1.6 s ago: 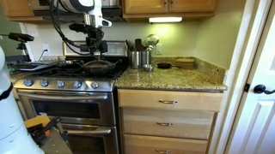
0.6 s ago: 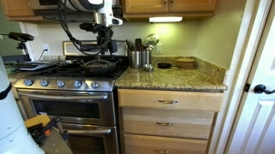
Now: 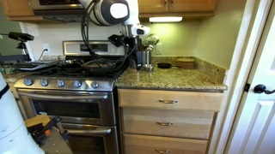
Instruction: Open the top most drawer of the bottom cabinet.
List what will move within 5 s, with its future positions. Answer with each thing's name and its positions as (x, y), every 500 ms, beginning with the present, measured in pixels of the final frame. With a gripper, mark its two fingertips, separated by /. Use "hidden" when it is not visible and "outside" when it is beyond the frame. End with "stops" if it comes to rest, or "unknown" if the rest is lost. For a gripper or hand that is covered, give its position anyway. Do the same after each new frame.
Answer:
gripper: (139, 70)/(133, 65) (140, 71)/(133, 66) (150, 75)/(144, 69) (162, 86)/(157, 78) (164, 88)/(159, 80) (163, 95)/(158, 87) (164, 97)/(160, 89) (163, 98)/(159, 90) (163, 99)/(160, 91) (164, 100)/(161, 91) (164, 96)/(162, 92)

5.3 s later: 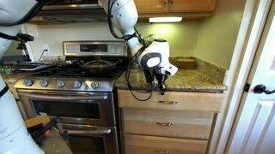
wooden spice drawer: (170, 101) (171, 102) (172, 105) (175, 111) (177, 115) (179, 119) stops
gripper: (163, 95)/(162, 92) (163, 95)/(162, 93) (164, 100)/(163, 97) (165, 108)/(165, 106) (168, 120)/(167, 117) (174, 128)/(171, 118) (172, 106)/(169, 96) (163, 104)/(162, 95) (160, 113)/(159, 104) (158, 125)/(158, 116) (158, 132)/(159, 123)

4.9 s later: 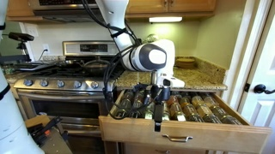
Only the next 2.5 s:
gripper: (158, 131)/(159, 122) (158, 131)/(158, 122) (156, 131)/(156, 123) (168, 110)/(165, 103) (167, 87)/(163, 81) (165, 85)/(162, 79)

